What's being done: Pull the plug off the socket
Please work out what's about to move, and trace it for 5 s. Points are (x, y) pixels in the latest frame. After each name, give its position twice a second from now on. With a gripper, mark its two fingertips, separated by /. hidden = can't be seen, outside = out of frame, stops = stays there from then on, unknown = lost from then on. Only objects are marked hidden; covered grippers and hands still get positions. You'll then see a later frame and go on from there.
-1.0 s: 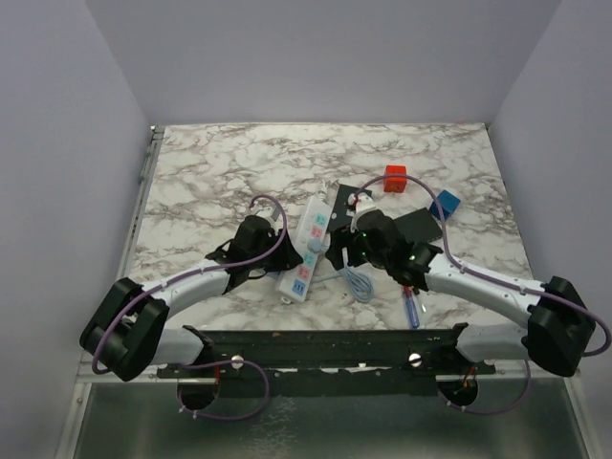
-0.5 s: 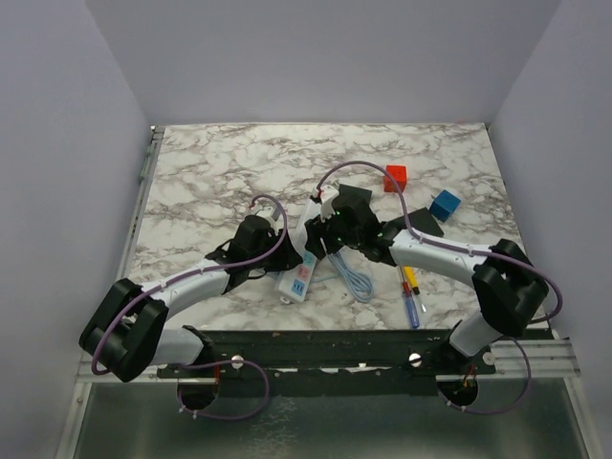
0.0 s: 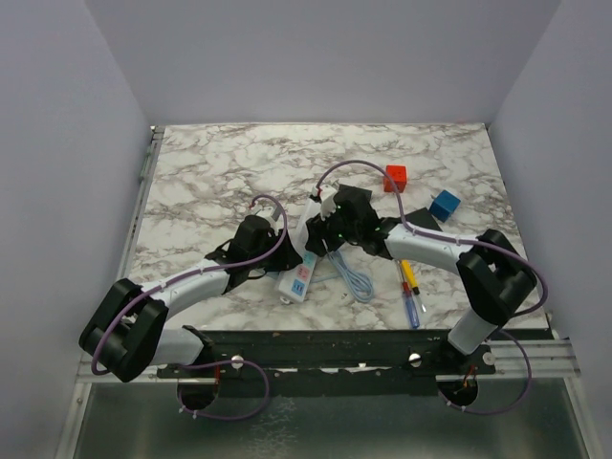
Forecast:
robot's right gripper: (306, 248)/(318, 237) (307, 250)/(317, 241) (311, 246)/(315, 243) (311, 245)/(318, 241) (312, 244)/(319, 239) (313, 241)/(320, 238) (317, 247)/(324, 242) (317, 247)/(325, 243) (321, 243)/(330, 239) (323, 241)/(330, 238) (324, 233)/(333, 230)

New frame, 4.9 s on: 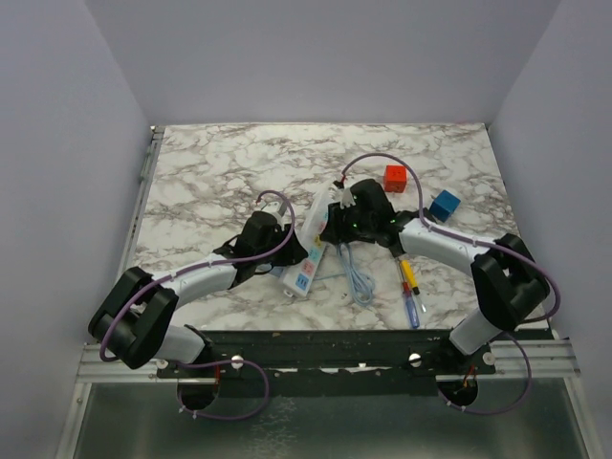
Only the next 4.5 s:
white power strip with coloured sockets: (311, 243) (304, 240) (300, 228) (310, 208) (319, 190) (316, 194) stops
robot's left gripper: (295, 254)/(304, 254) (289, 251)/(299, 250) (284, 234)/(293, 232) (299, 215)/(307, 213) (309, 199)/(317, 197) (296, 205)/(319, 200) (278, 191)/(306, 185) (236, 195)/(264, 183) (194, 194)/(225, 180) (169, 198)/(205, 186)
robot's right gripper: (323, 236)/(331, 233) (339, 220)/(348, 218) (350, 228)/(360, 226) (347, 251)/(356, 248) (334, 255)/(343, 252) (330, 256)/(342, 251) (319, 254)/(347, 245) (338, 228)/(367, 224) (426, 188)/(457, 198) (444, 192)/(480, 198)

